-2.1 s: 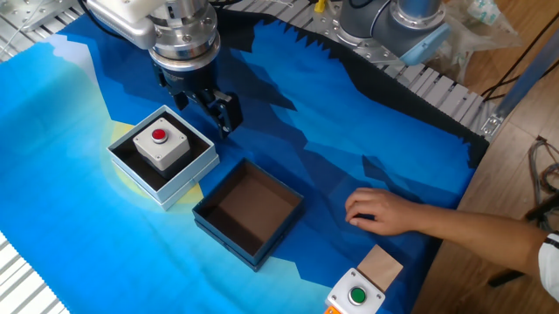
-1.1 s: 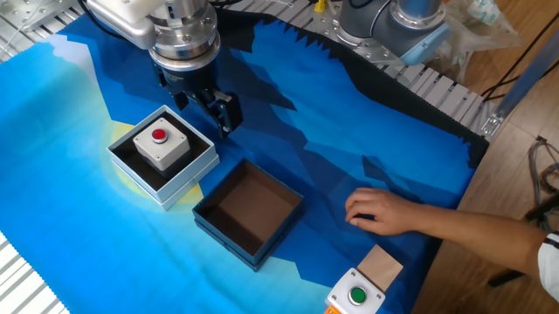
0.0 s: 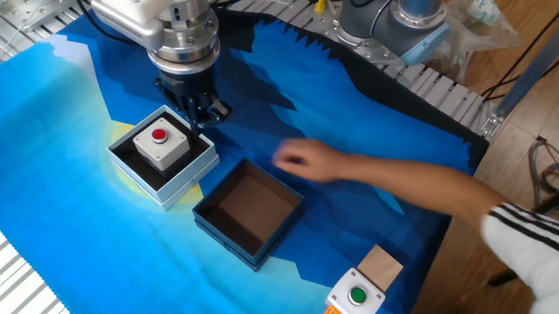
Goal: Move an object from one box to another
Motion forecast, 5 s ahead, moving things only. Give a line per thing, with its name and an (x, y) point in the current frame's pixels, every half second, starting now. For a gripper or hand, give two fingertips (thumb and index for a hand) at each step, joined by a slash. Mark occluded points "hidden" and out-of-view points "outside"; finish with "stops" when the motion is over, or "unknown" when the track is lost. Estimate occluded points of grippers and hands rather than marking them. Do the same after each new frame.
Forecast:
white switch box with red button: (162, 147) (162, 147) (162, 147) (163, 147) (165, 146) (172, 144) stops
light blue open box: (163, 157) (163, 157) (163, 157) (164, 157) (167, 156) (174, 152) stops
human hand: (277, 164)/(274, 160) (228, 151)/(217, 143) (215, 154)/(204, 147) (211, 154)/(205, 147) (213, 151)/(208, 145) (219, 147)/(215, 141) stops
gripper: (201, 130)/(201, 129) (201, 129)/(201, 129) (201, 126)/(200, 125) (200, 120)/(199, 120) (183, 123)/(167, 116) (176, 131)/(149, 120) (186, 138)/(150, 128) (193, 139)/(156, 130) (194, 139)/(157, 131) (193, 136)/(155, 127) (196, 137)/(154, 127)

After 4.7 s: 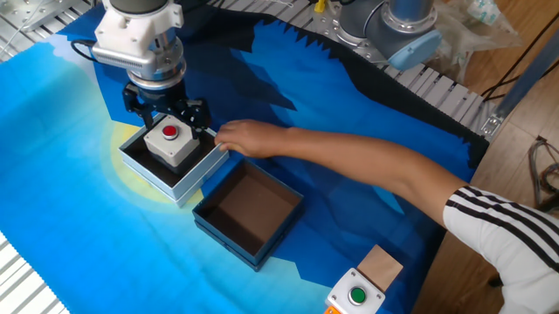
white switch box with red button: (173, 144) (174, 144) (174, 143) (173, 144) (172, 142) (175, 136) (190, 138) (218, 157) (242, 184) (251, 200) (255, 207)
human hand: (220, 148)/(216, 142) (221, 147)/(217, 141) (223, 142)/(217, 136) (223, 140)/(217, 135) (222, 143)/(216, 138) (220, 148)/(209, 137) (266, 156)/(261, 149) (320, 184)/(318, 181) stops
gripper: (194, 136)/(154, 126) (196, 138)/(154, 129) (191, 142)/(149, 132) (192, 147)/(151, 136) (185, 149)/(156, 139) (187, 143)/(158, 131) (203, 143)/(172, 128) (235, 164)/(204, 146) (260, 193)/(231, 174) (268, 209)/(238, 191) (272, 212)/(241, 198)

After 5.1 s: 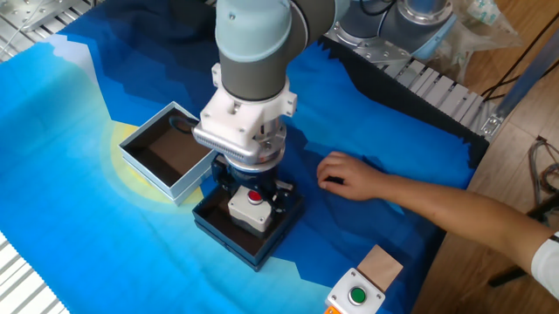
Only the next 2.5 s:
human hand: (320, 184)/(318, 181) (325, 189)/(322, 186) (335, 196)/(331, 192) (345, 202)/(340, 198) stops
gripper: (273, 211)/(241, 197) (281, 210)/(239, 195) (282, 204)/(240, 189) (258, 184)/(236, 173) (210, 132)/(209, 131) (180, 121)/(179, 120)

